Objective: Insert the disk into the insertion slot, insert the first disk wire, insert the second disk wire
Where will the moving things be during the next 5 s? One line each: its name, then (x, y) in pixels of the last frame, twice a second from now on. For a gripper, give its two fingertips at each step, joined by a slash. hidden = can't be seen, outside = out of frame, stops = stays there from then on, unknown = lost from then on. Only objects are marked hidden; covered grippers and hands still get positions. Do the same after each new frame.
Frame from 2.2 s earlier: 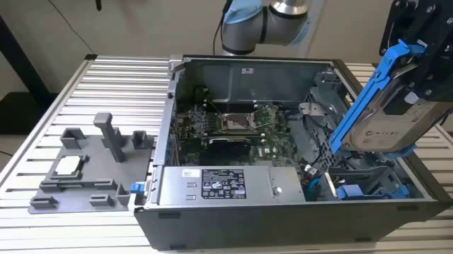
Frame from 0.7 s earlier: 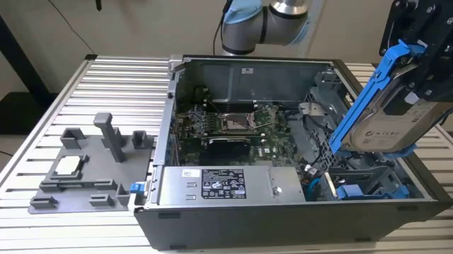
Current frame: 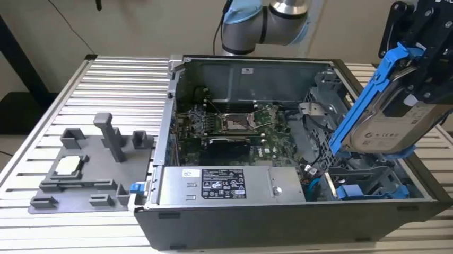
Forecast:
hard disk in blue caddy: (398, 107) (400, 110) (401, 114) (403, 119) (405, 124) (402, 129) (399, 134) (395, 139) (392, 143) (388, 146) (386, 148)
gripper: (380, 103)/(391, 116) (381, 105)/(392, 118) (383, 108)/(394, 121) (385, 113)/(396, 126) (387, 119)/(398, 133) (385, 123)/(397, 137) (383, 129)/(394, 142) (380, 133)/(390, 147) (377, 136)/(388, 150) (376, 140)/(386, 153) (374, 142)/(384, 155)

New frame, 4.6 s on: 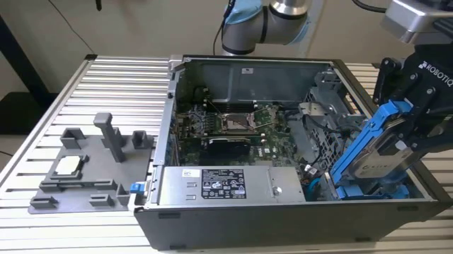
hard disk in blue caddy: (388, 147) (385, 149) (383, 151) (380, 153) (378, 155) (374, 158) (371, 161) (369, 164) (365, 169) (361, 177) (357, 185)
gripper: (375, 140)/(385, 154) (374, 142)/(383, 155) (374, 142)/(383, 155) (370, 144)/(379, 157) (366, 147)/(375, 160) (364, 151)/(372, 164) (361, 155)/(369, 168) (359, 159)/(366, 171) (359, 159)/(366, 171) (358, 159)/(366, 171) (356, 155)/(369, 175)

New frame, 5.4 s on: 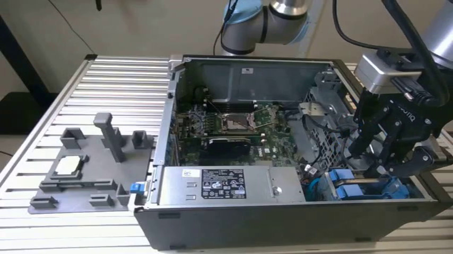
gripper: (356, 153)/(370, 176) (356, 153)/(371, 176) (359, 151)/(374, 174) (360, 150)/(376, 174) (369, 150)/(385, 173) (377, 149)/(395, 172) (378, 147)/(396, 170) (380, 145)/(398, 167) stops

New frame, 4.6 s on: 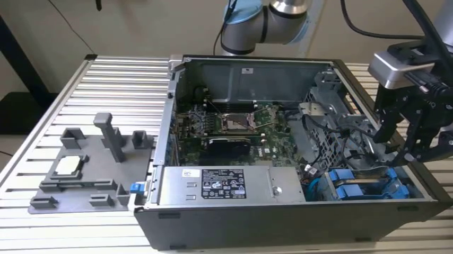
gripper: (381, 142)/(398, 164) (381, 142)/(399, 164) (385, 143)/(404, 164) (388, 143)/(407, 164) (387, 142)/(406, 163) (386, 142)/(405, 162) (387, 142)/(404, 161) (391, 149)/(398, 156) stops

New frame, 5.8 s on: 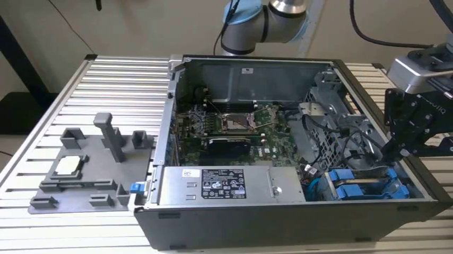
gripper: (389, 154)/(393, 159) (386, 156)/(389, 160) (381, 157)/(385, 161) (381, 160)/(384, 164) (381, 163)/(384, 167) (380, 164)/(383, 169) (379, 165)/(382, 170) stops

